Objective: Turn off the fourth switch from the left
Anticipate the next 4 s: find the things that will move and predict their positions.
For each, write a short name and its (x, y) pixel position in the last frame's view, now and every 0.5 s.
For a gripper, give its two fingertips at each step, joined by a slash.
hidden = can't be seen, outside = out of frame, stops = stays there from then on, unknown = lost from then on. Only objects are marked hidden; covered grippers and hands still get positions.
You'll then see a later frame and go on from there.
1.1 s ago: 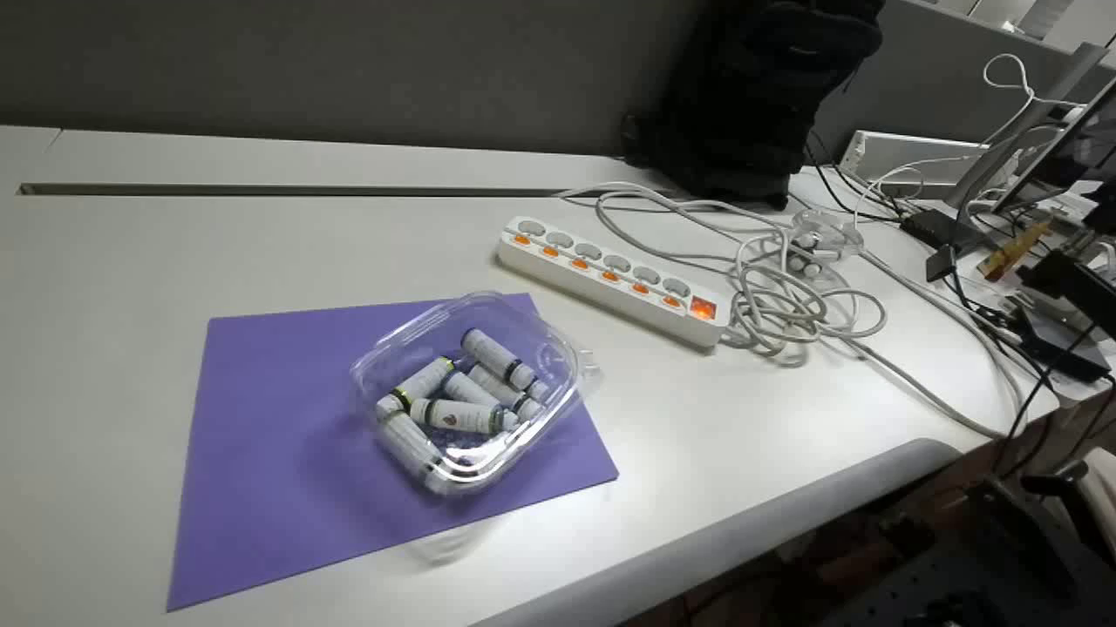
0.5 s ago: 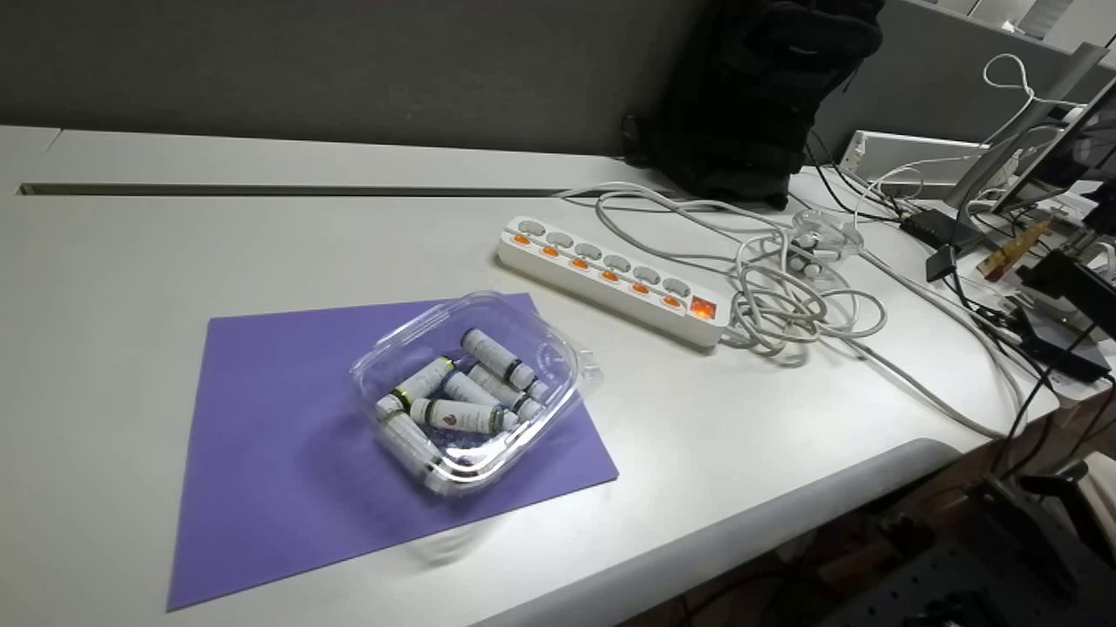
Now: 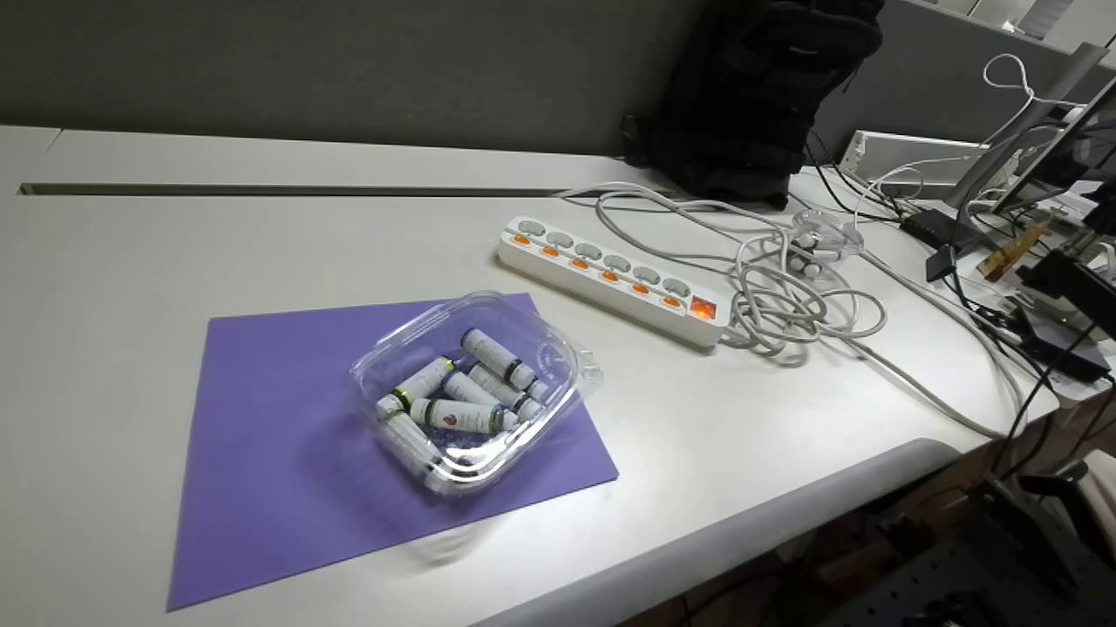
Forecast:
black robot gripper: outside (686, 46)/(731, 75) (643, 108)/(691, 122) (637, 147)/(655, 156) (641, 189)/(648, 193) (647, 230)/(652, 231) (621, 251)/(628, 253) (606, 268)/(613, 270) (602, 273)/(609, 275)

